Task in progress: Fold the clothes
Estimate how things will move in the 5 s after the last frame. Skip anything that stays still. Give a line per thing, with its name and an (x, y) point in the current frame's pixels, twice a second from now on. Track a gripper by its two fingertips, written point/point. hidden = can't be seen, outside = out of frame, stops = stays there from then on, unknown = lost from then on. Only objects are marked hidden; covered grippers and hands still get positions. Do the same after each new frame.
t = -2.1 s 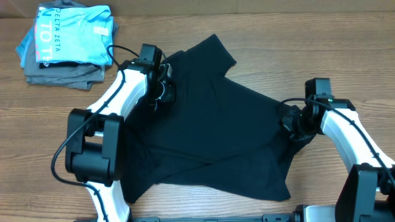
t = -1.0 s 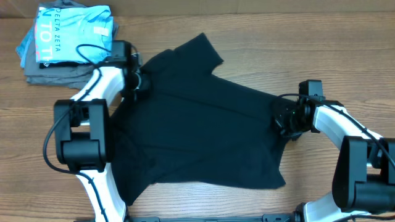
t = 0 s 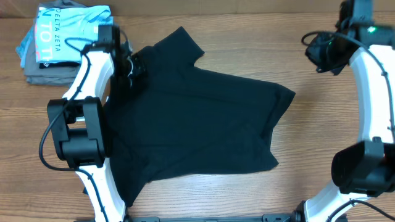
black t-shirt: (181, 120) (181, 120) (181, 120) (181, 120) (181, 120) (181, 120) (184, 122) (192, 127) stops
robot's left gripper: (144, 76)/(148, 73) (140, 79)/(167, 68) (132, 90)/(160, 80) (131, 90)/(159, 80) stops
robot's right gripper: (309, 58)/(311, 61) (255, 91)/(279, 98) (244, 125)/(264, 129) (236, 124)/(254, 127) (237, 125)/(255, 127) (239, 127)/(254, 129) (251, 132)/(251, 132) (264, 142)/(265, 142) (266, 145)/(267, 145) (253, 138)/(271, 141) (262, 145)/(264, 146)

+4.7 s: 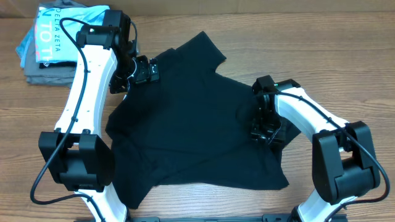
black t-shirt: (193, 128) (193, 128) (194, 128) (198, 130) (201, 133) (202, 134) (202, 134) (200, 133) (187, 128) (173, 123) (167, 120)
robot's left gripper: (128, 90)/(157, 81) (128, 90)/(158, 81) (128, 90)/(157, 81) (127, 88)/(157, 80) (127, 88)/(157, 80) (133, 84)/(156, 77) (158, 89)/(158, 89) (162, 96)/(162, 96) (152, 87)/(152, 87) (109, 80)/(109, 80) (99, 57)/(121, 45)
robot's right gripper: (257, 143)/(269, 146) (265, 149)/(265, 149) (273, 157)/(273, 157) (265, 183)/(265, 183) outside (233, 193)/(266, 208) (239, 169)/(270, 183) (238, 168)/(268, 180) (238, 168)/(268, 180) (235, 161)/(264, 172) (231, 159)/(261, 170)

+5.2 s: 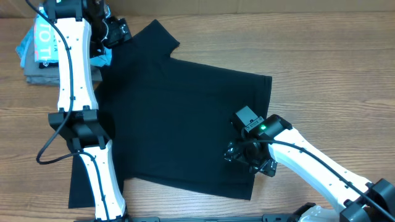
black t-shirt: (167, 120) (167, 120) (167, 120) (167, 119) (183, 118) (199, 117) stops
robot's left gripper: (105, 53)/(129, 41) (101, 51)/(129, 38) (101, 51)/(129, 37) (101, 51)/(129, 37) (102, 51)/(130, 37) (116, 48)/(143, 37) (100, 48)/(136, 39) (97, 138)/(133, 125) (116, 184)/(147, 168) (118, 194)/(146, 175) (120, 199)/(144, 178)
robot's right gripper: (232, 160)/(261, 170) (240, 160)/(240, 160) (250, 147)/(250, 147) (251, 142)/(251, 142) (291, 125)/(291, 125) (320, 94)/(324, 97) (329, 82)/(357, 107) (312, 114)/(341, 137) (290, 128)/(314, 149) stops

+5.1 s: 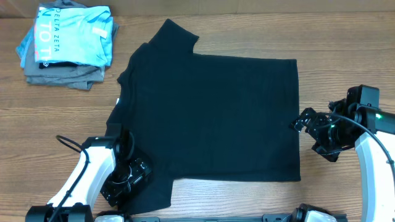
black t-shirt: (199, 117) (199, 117) (199, 117) (199, 117) (200, 116) (200, 116) (201, 115) (201, 114) (204, 104) (205, 98) (204, 96)
robot's left gripper: (120, 202)/(144, 180) (122, 201)/(143, 181) (128, 196)/(149, 173) (139, 189)/(141, 187) (142, 186)/(142, 186) (145, 183)/(145, 183) (145, 183)/(145, 183) (147, 183)/(148, 183) (142, 143)/(142, 143) (141, 117)/(141, 117) (139, 117)/(139, 117)
robot's right gripper: (289, 127)/(312, 147) (286, 132)/(308, 153) (284, 129)/(305, 150) (285, 129)/(305, 150) (282, 139)/(302, 162) (281, 160)/(295, 182) (281, 172)/(289, 186) (285, 175)/(285, 175) (291, 150)/(291, 150) (293, 127)/(293, 127) (283, 116)/(283, 116)

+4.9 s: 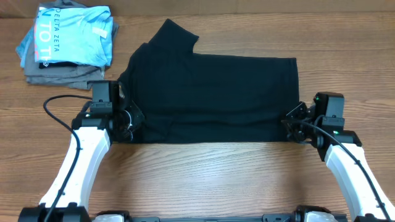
robot's left gripper: (139, 118)/(139, 117) (131, 117)/(146, 106) (122, 131)/(148, 115) (138, 139)/(160, 120) (152, 132)/(167, 115) (160, 114)/(161, 113) (152, 102)/(172, 87) (144, 97)/(167, 86) (154, 125)/(154, 124) (146, 127)/(147, 127) (139, 139)/(139, 139)
robot's right gripper: (281, 114)/(281, 114) (286, 114)/(293, 127) (285, 99)/(302, 123) (278, 105)/(295, 129) (278, 106)/(296, 129) (279, 106)/(298, 129) (279, 108)/(298, 131) (279, 108)/(298, 131) (285, 125)/(290, 129) (282, 136)/(282, 136) (285, 145)/(285, 145)

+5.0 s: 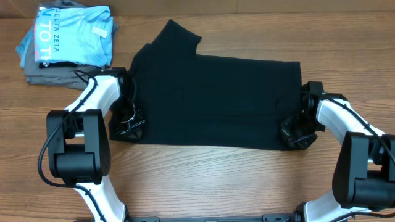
black t-shirt: (206, 97) (207, 99) (208, 100) (209, 101) (209, 101) (210, 101) (212, 104) (214, 107) stops
robot's left gripper: (139, 139)/(139, 139) (136, 146)/(136, 146) (126, 133)/(126, 133) (141, 123)/(141, 123) (146, 125)/(146, 125) (143, 125)/(143, 125) (125, 130)/(126, 130) (112, 99)/(130, 88) (150, 105)/(150, 105) (152, 122)/(152, 122) (151, 136)/(151, 136)
robot's right gripper: (285, 145)/(285, 145) (293, 154)/(293, 154) (316, 156)/(316, 156) (290, 133)/(290, 133) (286, 126)/(286, 126) (290, 133)/(290, 133) (300, 140)/(300, 140) (320, 100)/(332, 117) (288, 116)/(288, 116) (277, 143)/(277, 143) (275, 150)/(275, 150)

